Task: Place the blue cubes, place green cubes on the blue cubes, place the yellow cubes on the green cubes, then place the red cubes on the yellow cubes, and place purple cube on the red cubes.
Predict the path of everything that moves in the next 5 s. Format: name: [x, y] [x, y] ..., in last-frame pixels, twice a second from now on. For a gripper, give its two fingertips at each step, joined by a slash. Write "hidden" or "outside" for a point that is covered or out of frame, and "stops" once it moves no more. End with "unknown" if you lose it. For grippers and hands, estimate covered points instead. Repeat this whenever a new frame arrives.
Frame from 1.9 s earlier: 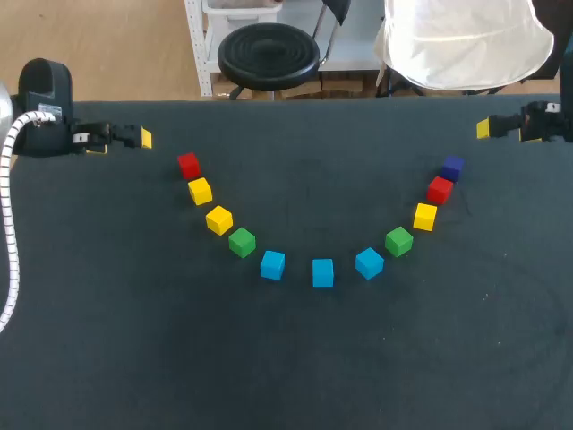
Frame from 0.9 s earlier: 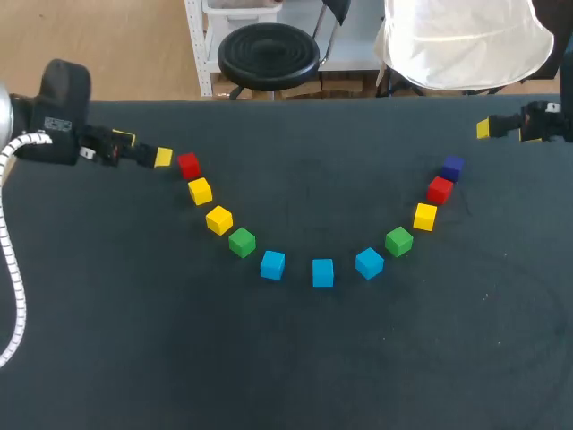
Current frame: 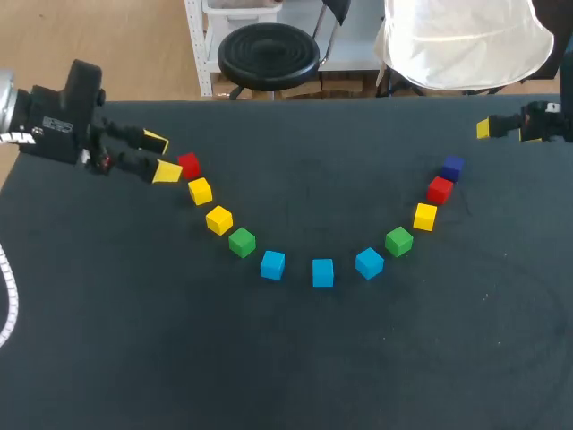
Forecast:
robot's left gripper: [165, 148]/[177, 173] [167, 146]/[176, 169] [205, 155]/[206, 195] [237, 146]/[241, 191] [243, 136]/[248, 173] [232, 139]/[237, 178] [224, 133]/[228, 173] [235, 139]/[231, 175] [234, 135]/[231, 170] stops
robot's right gripper: [481, 134]/[521, 137] [481, 134]/[522, 137] [482, 134]/[521, 137] [481, 134]/[522, 137] [481, 134]/[522, 137] [482, 134]/[522, 137] [481, 134]/[521, 137] [482, 134]/[522, 137] [481, 134]/[522, 137] [418, 154]/[453, 136] [391, 182]/[409, 147]

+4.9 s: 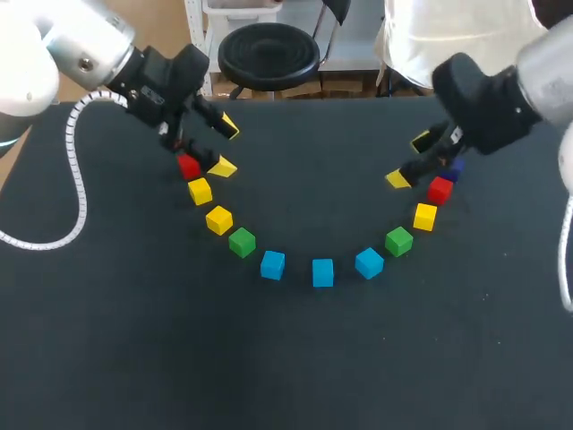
robot's right gripper: [394, 181]/[416, 149] [395, 180]/[399, 145] [370, 192]/[355, 155] [355, 233]/[350, 189] [356, 268]/[350, 223] [360, 271]/[348, 231] [352, 275]/[342, 235] [355, 315]/[344, 269] [354, 312]/[342, 267] [346, 307]/[334, 263] [346, 307]/[332, 263]

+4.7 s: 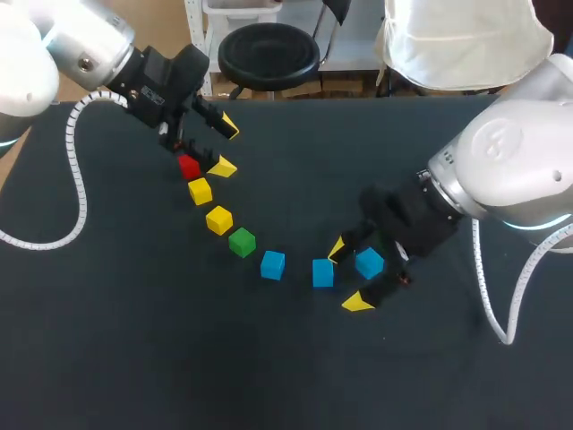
robot's right gripper: [347, 306]/[334, 262] [344, 305]/[330, 261] [339, 298]/[324, 255] [336, 299]/[321, 257] [333, 290]/[326, 269] [334, 300]/[326, 263] [337, 310]/[330, 265] [337, 304]/[329, 259] [331, 302]/[323, 258] [328, 294]/[324, 269] [328, 287]/[325, 272]

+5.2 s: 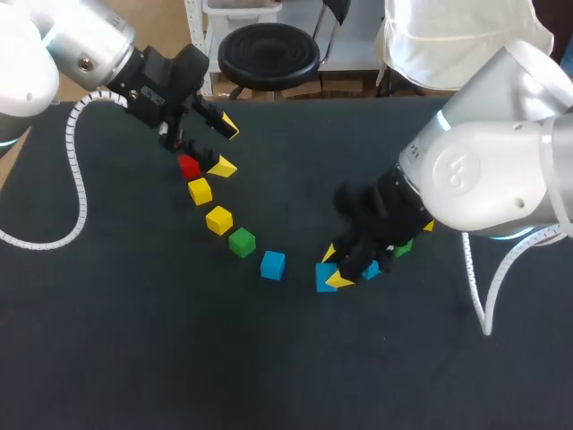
light blue cube: [327, 278] [325, 254] [321, 245] [327, 234] [333, 223] [334, 219] [332, 217] [328, 216] [325, 220] [326, 226] [324, 228]
robot's right gripper: [331, 283]/[327, 268] [329, 260]/[327, 245] [325, 249]/[324, 235] [326, 249]/[324, 235] [338, 225]/[334, 210] [340, 224]/[337, 210] [337, 222]/[334, 209] [331, 218]/[329, 205] [329, 222]/[326, 210] [329, 231]/[327, 218] [328, 232]/[325, 220]

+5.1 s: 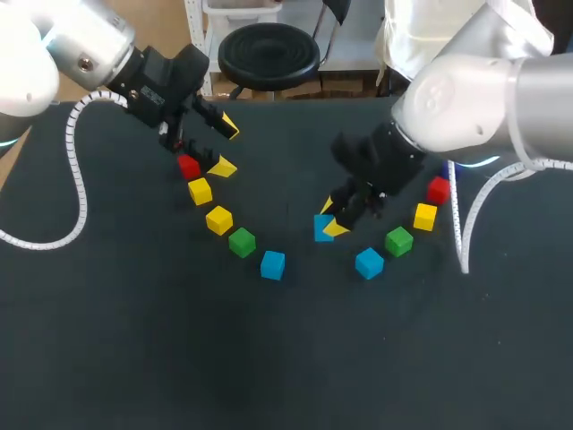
light blue cube: [324, 228] [323, 221] [322, 222] [321, 222] [321, 223] [321, 218] [318, 219] [319, 212] stops
robot's right gripper: [328, 232]/[325, 220] [327, 225]/[325, 213] [324, 225]/[322, 213] [325, 225]/[322, 213] [324, 227]/[322, 215] [325, 222]/[323, 211] [321, 223]/[319, 211] [323, 216]/[321, 205] stops

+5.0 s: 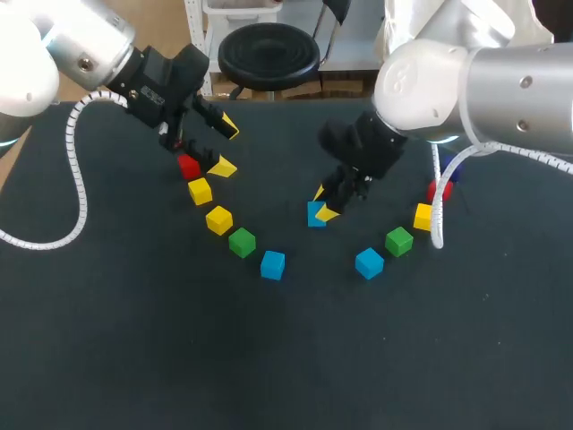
light blue cube: [370, 263] [370, 263] [370, 263] [370, 263] [370, 263] [370, 263] [370, 264] [370, 264] [368, 263] [367, 250] [361, 227]
robot's right gripper: [321, 218]/[319, 207] [323, 226]/[319, 199] [348, 225]/[338, 192] [370, 256]/[353, 220] [390, 277]/[365, 238] [389, 281]/[360, 243] [387, 287]/[358, 248] [383, 279]/[364, 251] [375, 268]/[366, 254] [372, 256]/[368, 243] [368, 231]/[366, 218]

